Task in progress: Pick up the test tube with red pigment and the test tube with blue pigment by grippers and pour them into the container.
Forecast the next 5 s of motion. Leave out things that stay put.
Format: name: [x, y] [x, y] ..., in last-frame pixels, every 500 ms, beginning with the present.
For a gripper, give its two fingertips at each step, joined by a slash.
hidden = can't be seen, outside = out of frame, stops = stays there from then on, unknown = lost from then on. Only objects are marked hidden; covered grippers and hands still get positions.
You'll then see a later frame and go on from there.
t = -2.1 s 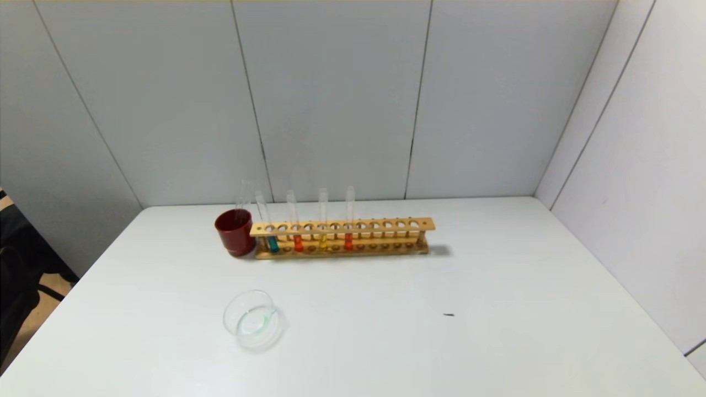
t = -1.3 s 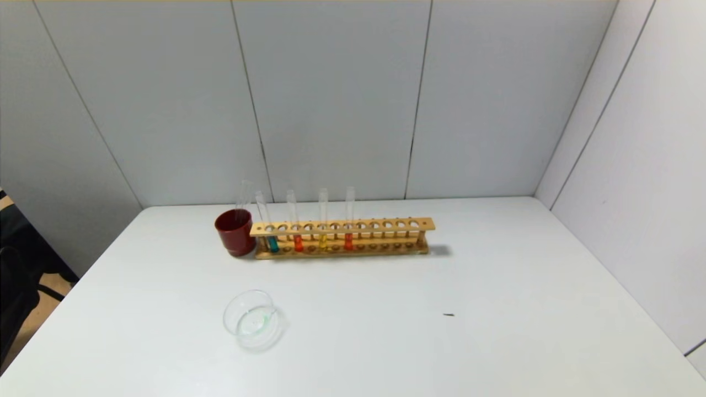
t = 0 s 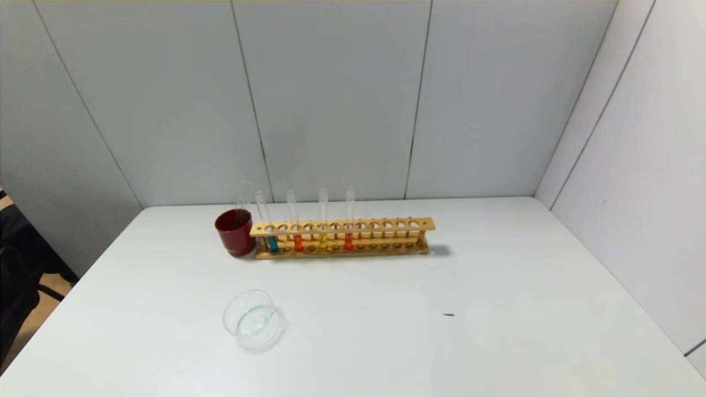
test tube with blue pigment: [267, 222] [267, 222] [267, 222] [267, 222] [267, 222] [267, 222] [267, 222] [267, 222] [267, 222] [266, 215] [259, 188]
robot's left gripper: outside outside/[23, 390] [61, 221]/[126, 235] [159, 207]/[208, 215] [204, 209]/[246, 214] [226, 205]/[264, 211] [240, 204]/[276, 209] [248, 205]/[282, 211] [269, 208]/[280, 210] [273, 208]/[278, 209] [264, 180]/[270, 181]

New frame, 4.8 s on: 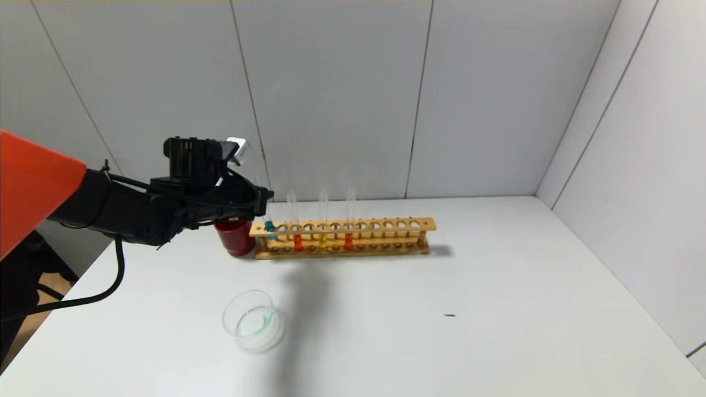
test tube with blue pigment: [264, 203] [253, 167] [213, 196] [185, 220] [187, 225] [192, 227] [197, 229] [199, 234] [197, 242] stops
robot's left gripper: [269, 194]/[275, 195] [252, 152]/[259, 153] [219, 169]/[226, 172] [186, 210]/[194, 214] [200, 210]/[207, 215] [206, 219]/[212, 226] [218, 225]/[222, 233] [217, 229]/[220, 237] [208, 241]/[211, 250] [210, 246]/[212, 255] [213, 247]/[215, 256]

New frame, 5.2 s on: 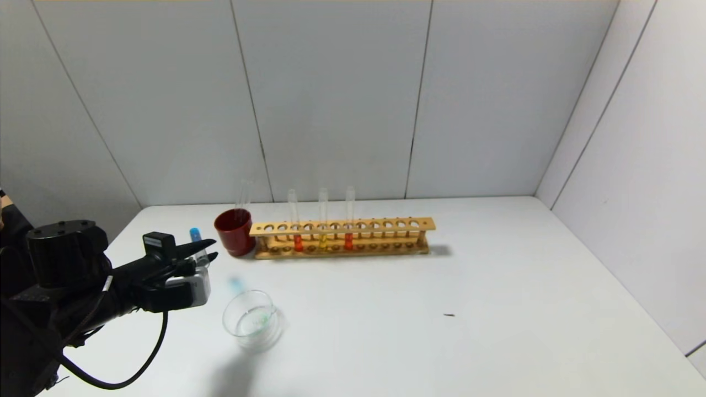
test tube with blue pigment: [199, 247] [199, 247] [203, 248] [207, 249] [210, 249] [212, 247] [215, 245] [217, 243] [218, 241] [220, 239] [224, 239]
robot's left gripper: [213, 248]/[215, 256] [213, 247]/[214, 256] [218, 249]/[219, 258] [222, 251]/[222, 260] [224, 251]/[224, 259] [225, 248]/[225, 256] [229, 248]/[228, 256] [232, 247]/[231, 255] stops

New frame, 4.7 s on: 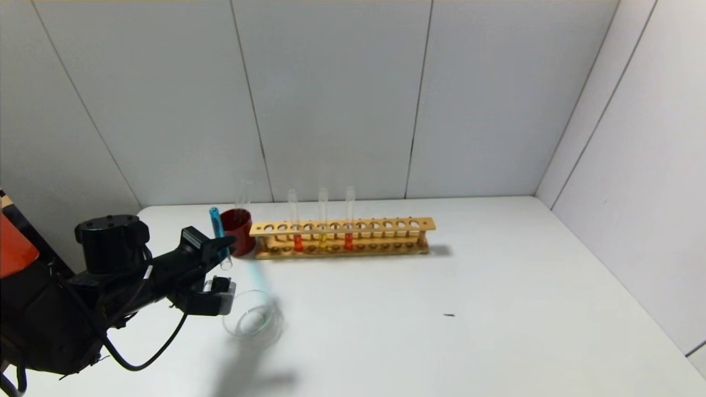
test tube with blue pigment: [221, 238] [226, 240] [231, 240] [236, 240] [239, 238] [241, 236] [242, 234] [242, 229] [240, 224] [238, 220] [235, 216]
robot's left gripper: [235, 244]/[233, 251] [240, 246]/[238, 253] [245, 252]/[243, 259] [248, 254]/[246, 261] [251, 248]/[249, 255] [253, 247]/[251, 253] [255, 241]/[253, 246] [254, 237]/[252, 242] [253, 232]/[251, 238] [252, 231]/[250, 237] [245, 227]/[244, 232]

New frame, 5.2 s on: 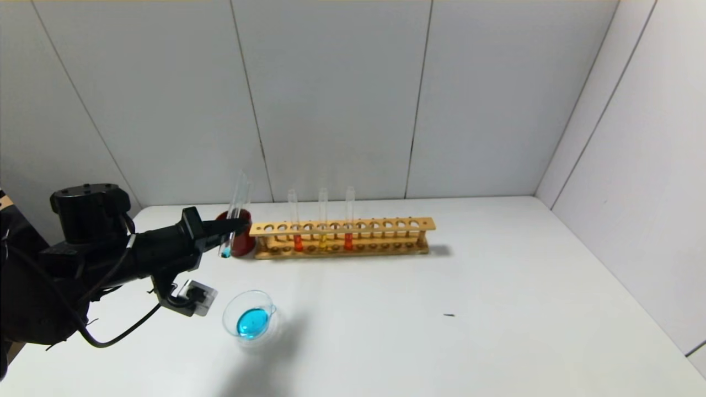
test tube with blue pigment: [234, 214] [233, 212] [232, 211] [227, 200] [227, 204] [206, 200] [185, 184] [179, 174] [196, 178] [211, 186] [219, 199]
robot's left gripper: [244, 226]/[243, 232] [244, 226]/[242, 232] [242, 223]/[240, 228] [239, 213]/[237, 218] [238, 216]/[237, 220] [224, 214]/[224, 221] [199, 171]/[205, 179] [189, 154]/[198, 158] [198, 162]/[206, 164] [204, 167]/[212, 167] [215, 177]/[222, 178]

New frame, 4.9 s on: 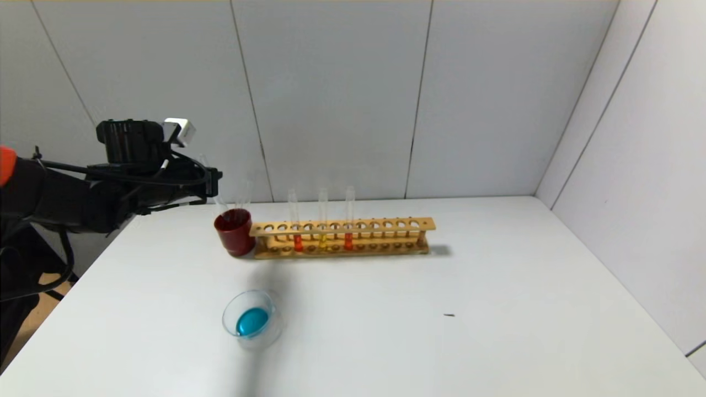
test tube with blue pigment: [216, 194] [225, 212] [226, 214] [227, 217] [227, 218] [227, 218] [227, 218] [227, 218] hidden hidden hidden
robot's left gripper: [212, 174]/[219, 174] [221, 188]/[228, 189] [223, 192]/[230, 193] [216, 192]/[239, 194] [202, 176]/[242, 180] [206, 166]/[249, 172] [226, 194]/[270, 205] [249, 202]/[290, 213] [264, 205]/[302, 215] [274, 208]/[311, 217] [284, 208]/[307, 214]

